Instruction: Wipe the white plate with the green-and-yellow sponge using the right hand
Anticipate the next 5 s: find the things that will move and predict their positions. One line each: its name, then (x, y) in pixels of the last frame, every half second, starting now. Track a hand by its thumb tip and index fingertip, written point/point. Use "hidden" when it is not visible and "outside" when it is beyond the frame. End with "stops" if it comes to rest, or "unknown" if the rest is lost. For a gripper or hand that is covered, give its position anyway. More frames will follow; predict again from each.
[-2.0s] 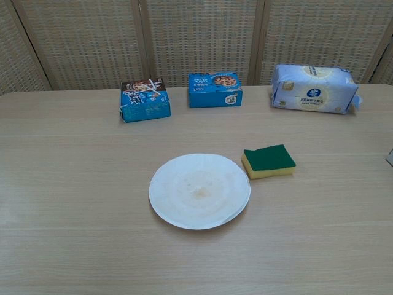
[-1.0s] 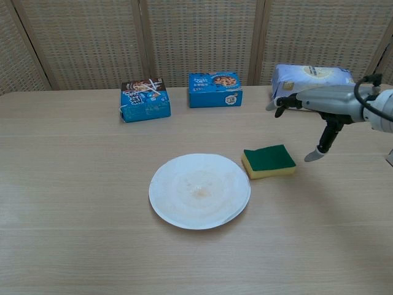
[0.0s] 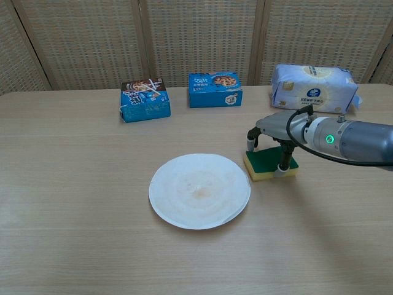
green-and-yellow sponge: (271, 163) (268, 160) (243, 137) (190, 171) (203, 186) (213, 182) (216, 166) (220, 178) (217, 168) (216, 162) (222, 175)
white plate: (200, 191) (200, 191) (200, 191) (200, 191) (200, 194) (210, 189) (211, 186) (212, 187) (213, 185) stops
right robot hand: (276, 176)/(251, 151) (266, 171)/(251, 150) (244, 152)/(221, 130) (193, 184)/(166, 167) (207, 196)/(181, 183) (220, 188)/(193, 180) (224, 173)/(196, 165) (231, 184)/(203, 178) (230, 175)/(201, 168) (224, 168)/(198, 162) (234, 183)/(206, 176)

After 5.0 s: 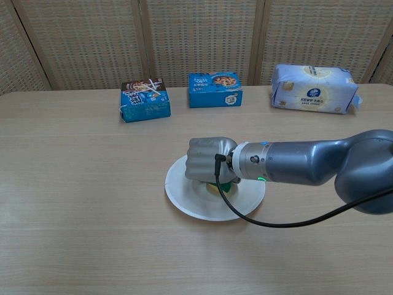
green-and-yellow sponge: (222, 175) (222, 176) (206, 160) (189, 162) (203, 183) (207, 193) (192, 175) (194, 178) (199, 184) (210, 155) (269, 135)
white plate: (215, 184) (216, 188) (212, 192) (212, 192) (212, 192) (214, 194) (213, 192) (215, 192) (219, 192) stops
right robot hand: (234, 183)/(206, 176) (235, 184)/(207, 177) (208, 172)/(184, 158) (182, 170)/(174, 140) (195, 188)/(191, 160) (198, 200)/(195, 172) (182, 181)/(180, 153) (184, 185)/(182, 157) (188, 192)/(185, 164) (199, 164)/(196, 135) (260, 146)/(252, 119)

